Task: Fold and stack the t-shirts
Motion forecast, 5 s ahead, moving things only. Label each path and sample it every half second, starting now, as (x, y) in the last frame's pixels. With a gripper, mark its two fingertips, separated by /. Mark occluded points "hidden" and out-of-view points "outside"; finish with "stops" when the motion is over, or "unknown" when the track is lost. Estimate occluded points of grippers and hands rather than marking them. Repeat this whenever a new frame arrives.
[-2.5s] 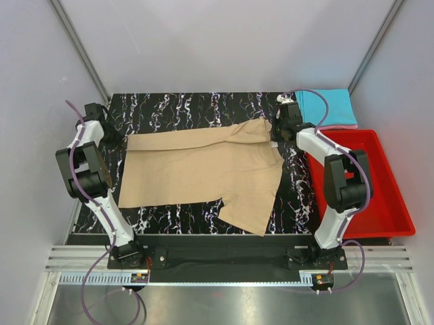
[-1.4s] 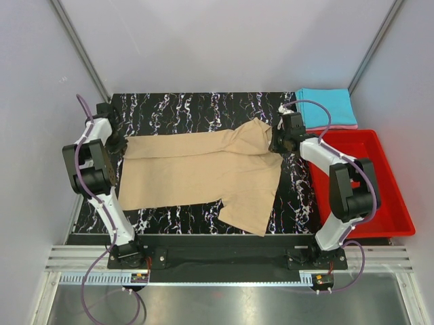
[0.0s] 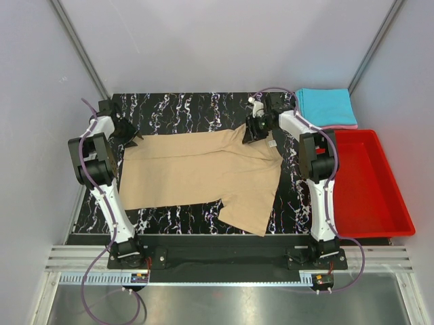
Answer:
robot's left gripper: (136, 145)/(141, 139) (136, 145)/(141, 139) (135, 145)/(141, 139) (134, 146)/(140, 140) (134, 146)/(140, 140) (134, 146)/(139, 140) (138, 139)/(143, 132) (140, 134)/(144, 127) stops
robot's right gripper: (243, 143)/(248, 142) (237, 148)/(237, 148) (239, 165)/(241, 164) (245, 142)/(250, 141) (254, 119)/(261, 119) (258, 124)/(258, 124) (266, 122)/(266, 123) (265, 111)/(267, 113) (267, 114)/(270, 116) (267, 118)/(269, 119) (271, 120)/(271, 120)

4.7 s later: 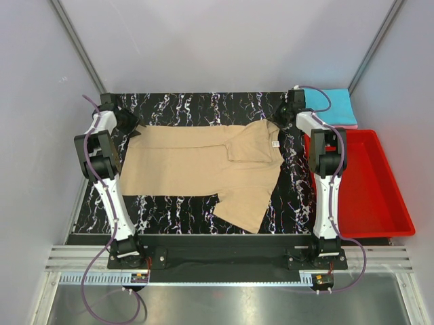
robot's left gripper: (140, 134)/(144, 127) (138, 134)/(142, 127) (139, 133)/(144, 123) (164, 128)/(172, 122) (219, 154)/(226, 151) (221, 156)/(230, 153) (225, 155)/(231, 153) (229, 155)/(229, 155) (231, 148)/(231, 148) (227, 149)/(227, 149) (223, 155)/(223, 155)
robot's right gripper: (268, 119)/(268, 119) (275, 121)/(275, 121) (272, 114)/(275, 116) (273, 125)/(277, 128) (267, 153)/(271, 154) (269, 159)/(273, 161) (270, 159)/(271, 159) (271, 159)/(271, 159) (271, 156)/(271, 156) (273, 151)/(273, 151) (269, 168)/(269, 168)

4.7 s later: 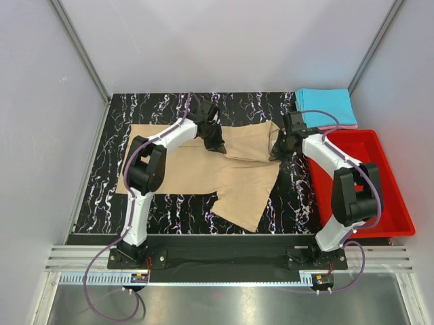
robot's left gripper: (225, 152)/(225, 152) (217, 158)/(222, 156) (179, 137)/(187, 133) (169, 132)/(176, 127) (168, 125)/(175, 119) (149, 137)/(158, 129) (125, 181)/(133, 168) (121, 183)/(129, 169) (119, 185)/(125, 172) (121, 195)/(126, 184) (122, 198)/(124, 186)
robot's right gripper: (271, 159)/(271, 159) (269, 164)/(274, 167) (271, 131)/(277, 134) (272, 127)/(272, 127) (276, 120)/(278, 122) (272, 124)/(284, 130) (253, 207)/(267, 208) (250, 219)/(262, 222) (254, 219)/(254, 219) (252, 216)/(252, 216) (250, 213)/(250, 213)

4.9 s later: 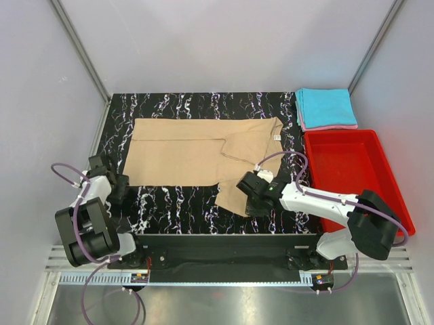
tan t-shirt: (209, 158) (209, 157) (208, 157) (208, 156) (206, 150) (206, 145) stops
robot's left gripper: (123, 198)/(126, 185) (120, 191)/(122, 181) (121, 182)/(121, 182) (122, 178)/(122, 178) (124, 158)/(124, 158) (129, 146)/(129, 146) (128, 142)/(128, 142) (130, 146)/(130, 146) (124, 144)/(129, 135) (144, 149)/(150, 142) (138, 159)/(144, 152)
robot's right gripper: (250, 214)/(250, 214) (248, 210)/(248, 210) (253, 205)/(253, 205) (266, 202)/(266, 202) (269, 158)/(269, 158) (270, 132)/(270, 132) (275, 126)/(275, 126) (270, 127)/(270, 127) (266, 120)/(273, 120) (268, 148)/(270, 148) (274, 165)/(278, 165)

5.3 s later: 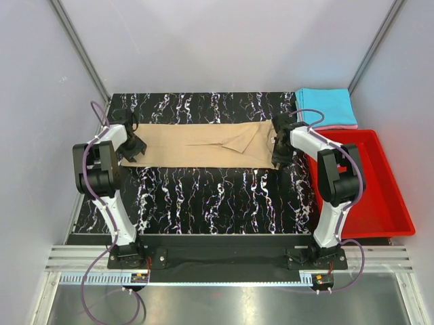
robot's left gripper: (135, 161)/(142, 154) (126, 162)/(138, 151) (150, 158)/(163, 147) (153, 160)/(166, 150) (153, 160)/(166, 150) (155, 159)/(168, 149) (152, 163)/(164, 153) (143, 165)/(156, 155) (140, 154)/(153, 144) (153, 160)/(166, 150) (141, 169)/(154, 159)
robot's right gripper: (277, 167)/(280, 168) (273, 157)/(280, 159) (249, 147)/(257, 152) (235, 147)/(243, 153) (218, 126)/(224, 132) (236, 138)/(239, 141) (255, 125)/(255, 125) (259, 130)/(259, 130) (265, 126)/(268, 128) (259, 135)/(264, 141) (263, 141)/(269, 146)

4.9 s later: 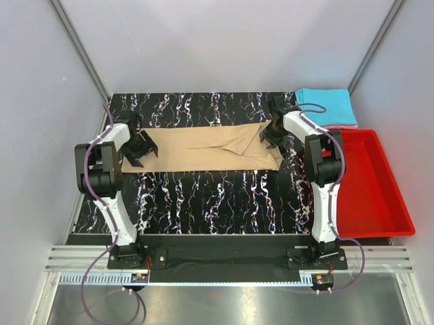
tan t-shirt: (203, 148) (203, 142) (200, 145) (194, 154) (192, 156) (190, 158) (195, 156) (203, 153) (206, 155) (205, 160) (205, 160)
robot's left gripper: (143, 166)/(156, 156) (145, 151)/(159, 141) (151, 162)/(165, 155) (142, 193)/(156, 183) (144, 179)/(158, 169) (148, 171)/(163, 161) (174, 173)/(190, 168) (183, 191)/(196, 189) (194, 201)/(206, 195) (196, 203)/(210, 197) (192, 193)/(208, 190)
robot's right gripper: (263, 143)/(268, 148) (257, 122)/(264, 126) (264, 113)/(275, 117) (268, 124)/(277, 131) (256, 142)/(263, 149) (263, 138)/(263, 138) (267, 118)/(269, 119) (269, 117)/(278, 122) (268, 117)/(277, 125) (262, 125)/(270, 133) (265, 119)/(265, 119)

